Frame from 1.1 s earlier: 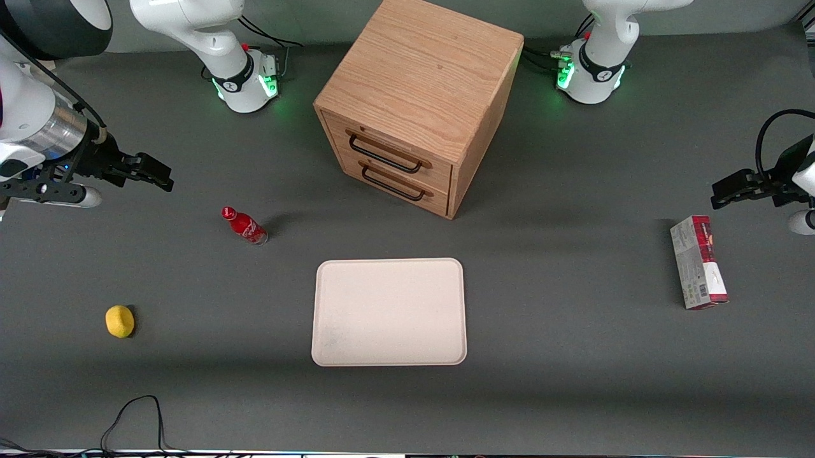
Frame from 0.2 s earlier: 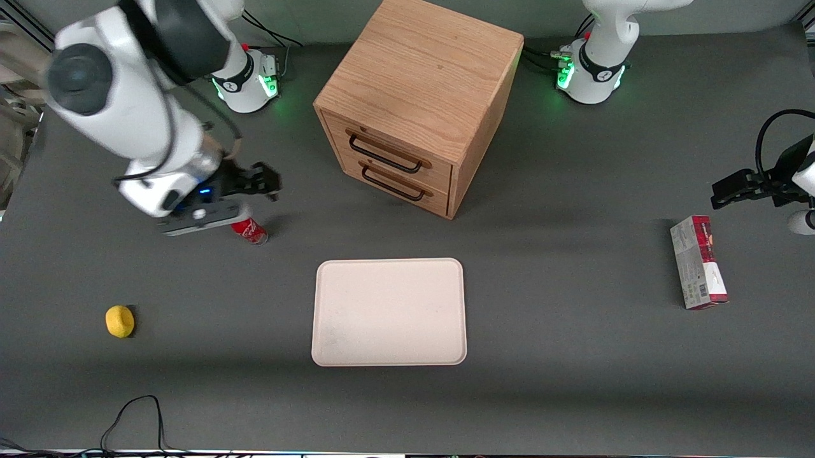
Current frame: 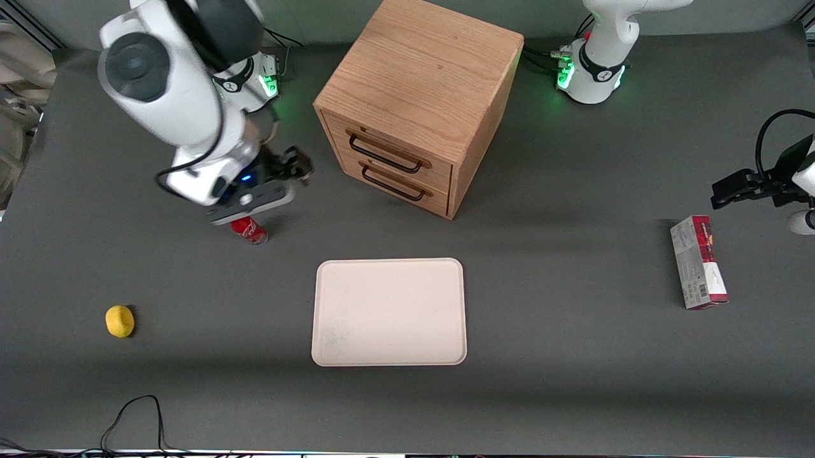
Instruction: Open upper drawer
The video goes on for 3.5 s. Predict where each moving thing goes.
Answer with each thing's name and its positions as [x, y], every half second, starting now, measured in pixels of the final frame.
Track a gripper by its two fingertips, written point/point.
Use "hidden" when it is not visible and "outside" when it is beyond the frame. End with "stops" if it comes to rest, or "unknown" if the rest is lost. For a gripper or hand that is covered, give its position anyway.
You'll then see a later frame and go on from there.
wooden upper drawer with black handle: [404, 116] [404, 116] [404, 116] [404, 116] [404, 116] [402, 119] [390, 144] [366, 190]
gripper: [261, 197]/[305, 182] [329, 168]/[360, 135] [345, 187]/[368, 154] [355, 187]/[377, 155] [359, 183]/[380, 150] [362, 190]/[382, 157] [341, 224]/[363, 191] [303, 269]/[331, 238]

